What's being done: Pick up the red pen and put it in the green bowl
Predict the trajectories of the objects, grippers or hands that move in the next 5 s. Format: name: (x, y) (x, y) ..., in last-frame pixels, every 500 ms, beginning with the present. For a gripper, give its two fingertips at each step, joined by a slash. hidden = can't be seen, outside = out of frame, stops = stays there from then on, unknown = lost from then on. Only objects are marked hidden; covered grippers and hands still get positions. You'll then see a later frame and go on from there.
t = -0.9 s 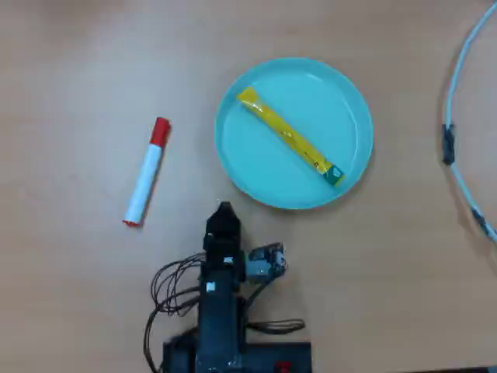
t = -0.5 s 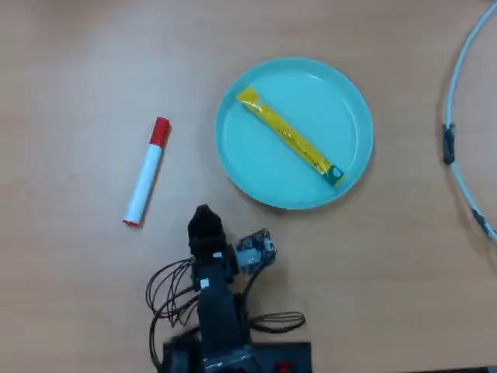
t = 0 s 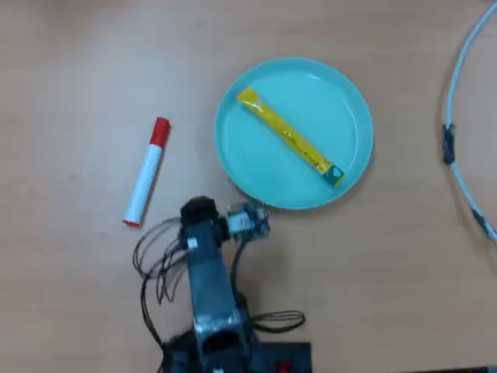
white marker pen with red cap: (148, 172) (148, 172) (148, 172) (148, 172) (148, 173) (148, 176) (139, 178) hidden hidden (153, 148) (199, 124)
gripper: (198, 203)/(203, 230) (169, 177)/(189, 196) (126, 169)/(153, 178) (120, 191)/(145, 195) (125, 194)/(141, 198) (127, 197)/(135, 202) (120, 200)/(129, 205) (117, 177)/(128, 184) (131, 165)/(142, 172) (142, 146)/(153, 155) (187, 117)/(195, 128)

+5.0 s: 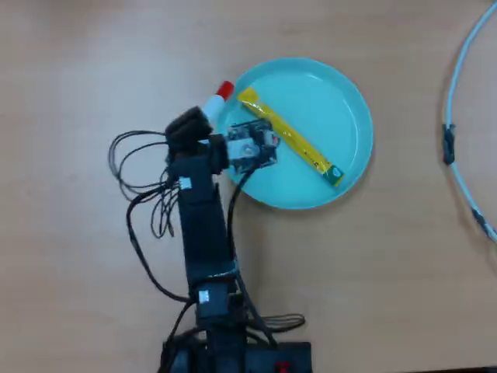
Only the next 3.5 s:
white marker pen with red cap: (199, 124) (248, 132) (298, 141) (298, 157) (297, 174) (297, 184) stops
gripper: (187, 117)/(195, 128) (263, 119)/(262, 132) (279, 124)/(277, 136) (288, 135)/(285, 146) (286, 130)/(282, 150) (281, 119)/(275, 150) (250, 151)/(249, 183) (237, 177)/(236, 210)

